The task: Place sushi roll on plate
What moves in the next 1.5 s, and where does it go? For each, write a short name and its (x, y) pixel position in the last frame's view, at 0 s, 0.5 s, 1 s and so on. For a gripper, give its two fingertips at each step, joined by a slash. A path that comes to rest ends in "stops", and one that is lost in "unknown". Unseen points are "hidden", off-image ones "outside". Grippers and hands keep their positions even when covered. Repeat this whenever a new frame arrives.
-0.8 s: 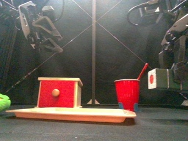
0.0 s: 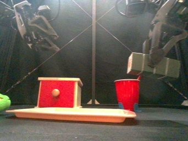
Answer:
green toy sushi roll: (154, 66) (109, 74) (86, 86) (80, 100)
left gripper: (58, 38)/(59, 50) (54, 37)/(56, 50) (53, 37)/(55, 50) (53, 37)/(54, 50)
right gripper: (151, 67)/(147, 68) (105, 74)/(105, 75) (82, 87)/(84, 87) (76, 92)/(83, 93)

